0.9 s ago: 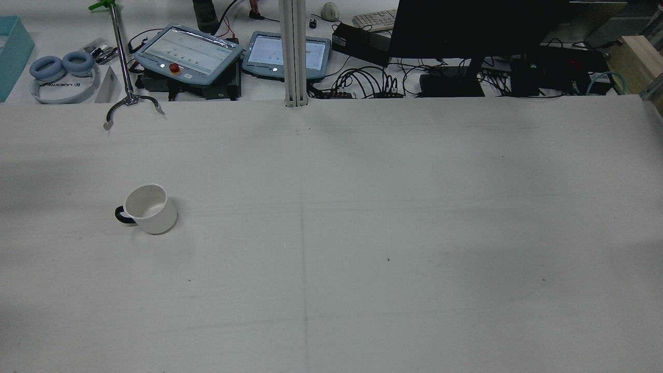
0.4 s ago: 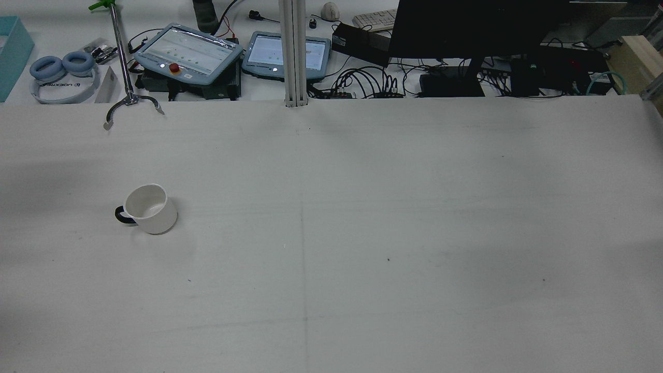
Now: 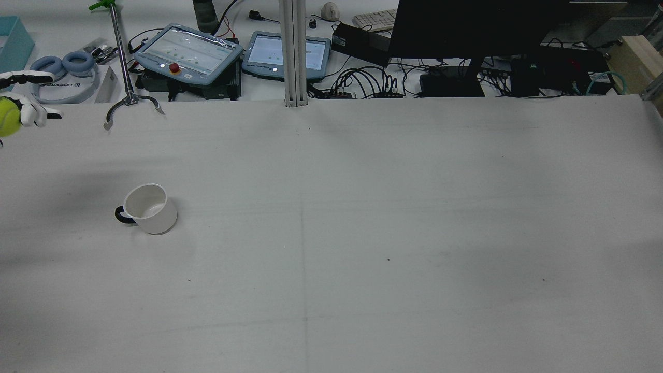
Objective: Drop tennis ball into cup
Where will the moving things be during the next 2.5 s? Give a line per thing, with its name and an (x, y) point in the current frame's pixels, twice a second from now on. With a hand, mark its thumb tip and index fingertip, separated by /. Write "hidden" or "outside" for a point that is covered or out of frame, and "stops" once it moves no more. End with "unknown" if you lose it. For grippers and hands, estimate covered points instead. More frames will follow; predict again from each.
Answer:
yellow tennis ball: (1, 117) (99, 173) (120, 176) (127, 180) (142, 198) (149, 206)
robot hand: (3, 147)/(28, 124) (106, 197)/(124, 182) (130, 194)/(143, 187) (140, 190)/(148, 190) (131, 181)/(152, 165) (126, 177)/(154, 152)

